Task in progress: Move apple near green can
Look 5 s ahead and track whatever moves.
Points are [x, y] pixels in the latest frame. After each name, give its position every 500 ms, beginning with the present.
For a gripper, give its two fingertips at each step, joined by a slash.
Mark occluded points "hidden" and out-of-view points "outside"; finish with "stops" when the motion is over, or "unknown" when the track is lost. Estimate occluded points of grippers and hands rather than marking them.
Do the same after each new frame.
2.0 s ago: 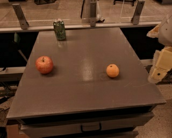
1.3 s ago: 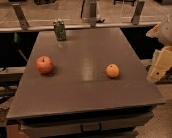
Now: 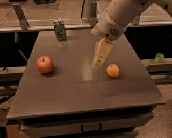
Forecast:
red apple: [44, 65] [44, 65] [44, 65] [44, 65] [44, 65] [43, 65] [48, 59] [55, 50] [65, 41] [75, 32] [78, 27]
robot gripper: [95, 67]/[91, 32] [84, 65]/[82, 32] [66, 68]/[65, 36] [52, 72]/[51, 43] [43, 78]/[42, 53] [39, 76]/[39, 57] [43, 68]/[44, 52] [51, 59]/[52, 43] [60, 50]/[63, 35] [70, 40]/[72, 26] [73, 34]/[75, 22]

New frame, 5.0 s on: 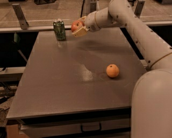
red apple: [78, 27] [77, 29] [75, 32] [73, 35] [73, 35] [71, 35] [68, 35] [67, 36] stops
robot gripper: [73, 34]/[75, 22] [72, 35]/[75, 24] [70, 38]/[73, 27] [67, 40]/[71, 30] [67, 40]/[71, 30] [66, 40]/[69, 30] [62, 41]/[66, 30] [62, 44]/[68, 27] [66, 44]/[75, 23] [70, 37]/[85, 8] [73, 34]/[90, 2]

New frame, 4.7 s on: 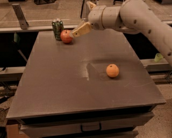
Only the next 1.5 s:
robot gripper: [71, 35]/[88, 3] [75, 34]/[92, 2] [78, 33]/[96, 1] [80, 33]/[99, 0]

